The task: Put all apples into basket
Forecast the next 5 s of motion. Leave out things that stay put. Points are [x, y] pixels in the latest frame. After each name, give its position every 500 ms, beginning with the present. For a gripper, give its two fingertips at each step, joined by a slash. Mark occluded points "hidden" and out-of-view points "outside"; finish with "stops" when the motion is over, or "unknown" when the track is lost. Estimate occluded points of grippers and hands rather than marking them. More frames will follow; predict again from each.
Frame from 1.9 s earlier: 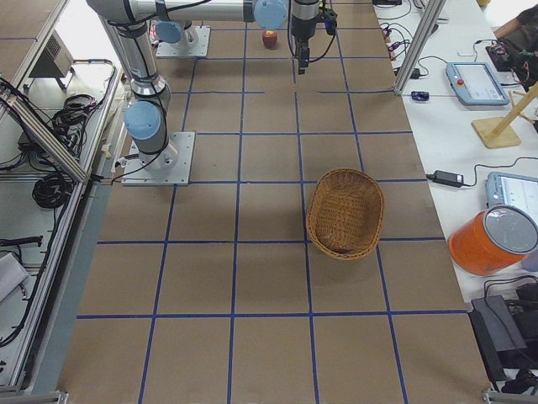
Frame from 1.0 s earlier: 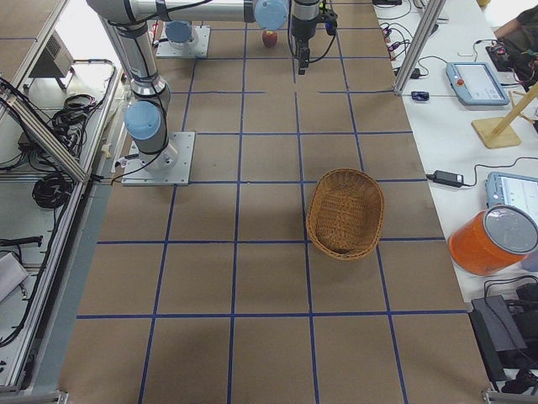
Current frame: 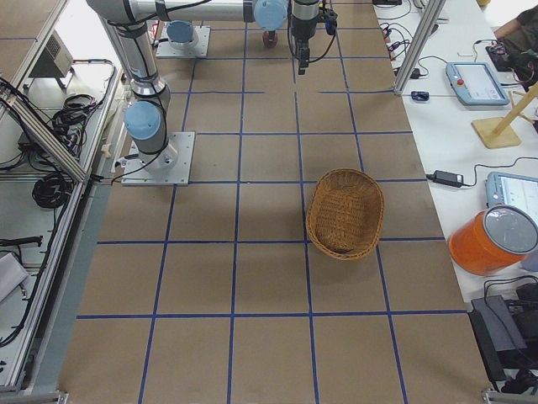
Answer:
red-yellow apple: [270, 39] [281, 47] [290, 57] [295, 67] [300, 78] [304, 85] [305, 86] [306, 87] [307, 88] [312, 92] [328, 108]
robot's left gripper: [270, 34]/[270, 44] [279, 39]/[281, 47] [289, 59]/[296, 66] [292, 74]/[300, 82] [300, 53]/[307, 63] [303, 19]/[307, 28] outside/[296, 8] outside/[281, 7] [278, 6]/[275, 15] [278, 10]/[275, 17] [282, 11]/[281, 17]
robot's right gripper: [298, 57]/[301, 74] [298, 57]/[301, 74] [299, 57]/[301, 74] [299, 57]/[301, 74] [299, 54]/[301, 70] [302, 56]/[305, 73] [311, 57]/[312, 73] [312, 69]/[310, 84] [313, 80]/[310, 94] [312, 84]/[310, 95] [329, 89]/[329, 103]

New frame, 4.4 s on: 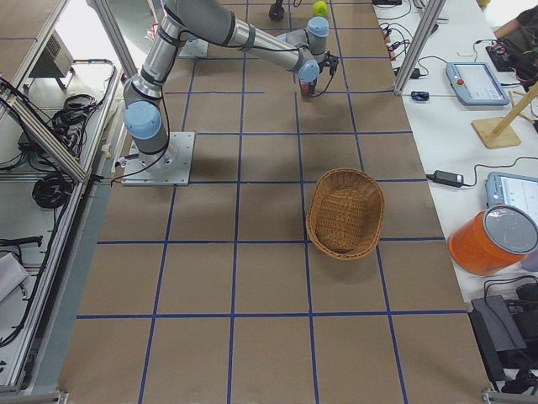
red-yellow apple: [308, 88] [324, 104] [335, 125] [340, 156] [344, 188] [344, 201] [339, 205] [333, 208] stops
dark red apple: [277, 13] [283, 16] [288, 28] [291, 55] [294, 83] [295, 86] [295, 86] [296, 87] [295, 87] [296, 87] [310, 98]
robot's left gripper: [277, 10]/[275, 18] [280, 9]/[278, 15] [289, 28]/[291, 34] [291, 63]/[297, 70] [291, 80]/[298, 87] [297, 60]/[307, 67] [311, 15]/[317, 25] outside/[321, 3] outside/[323, 5] [323, 6]/[320, 14] [323, 6]/[321, 11]
robot's right gripper: [313, 85]/[311, 96] [322, 81]/[321, 94] [341, 132]/[346, 148] [341, 182]/[349, 199] [344, 184]/[352, 201] [353, 163]/[364, 183] [341, 108]/[349, 123] [308, 69]/[317, 82] [294, 74]/[302, 87] [288, 80]/[296, 94] [298, 80]/[303, 92]

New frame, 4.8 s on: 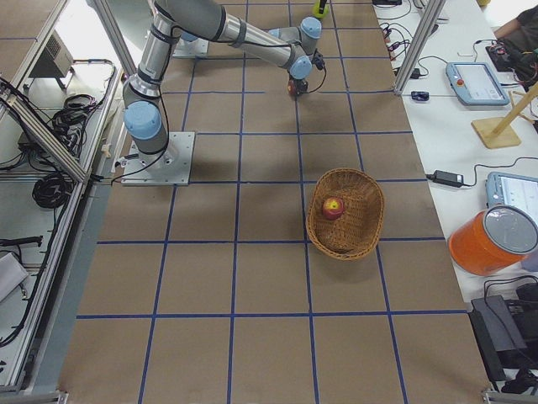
dark red apple: [297, 87] [324, 111] [349, 135] [348, 170] [348, 188] stops
green apple: [320, 9] [321, 15] [320, 25] [304, 65] [297, 86] [298, 87] [298, 87] [298, 87] [298, 87] [320, 100] [346, 114]
robot's left gripper: [323, 7]/[321, 14] [323, 5]/[322, 11] [321, 23]/[324, 30] [304, 65]/[308, 74] [295, 76]/[301, 87] [287, 28]/[293, 39] outside outside outside stops
robot's right gripper: [290, 84]/[296, 95] [314, 80]/[318, 93] [343, 134]/[349, 150] [343, 175]/[350, 191] [346, 174]/[354, 195] [343, 134]/[351, 154] [319, 75]/[326, 90] [295, 74]/[301, 88] [292, 81]/[298, 95] [306, 80]/[311, 91] [342, 107]/[348, 120]

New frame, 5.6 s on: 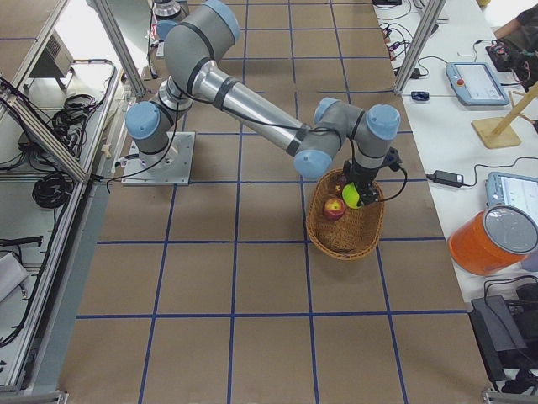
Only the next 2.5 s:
green apple: [354, 195] [346, 217] [343, 228] stops
robot's right gripper: [349, 189]/[359, 204] [343, 218]/[355, 234] [344, 170]/[357, 191] [321, 72]/[330, 88] [299, 48]/[306, 65] [296, 70]/[299, 87]

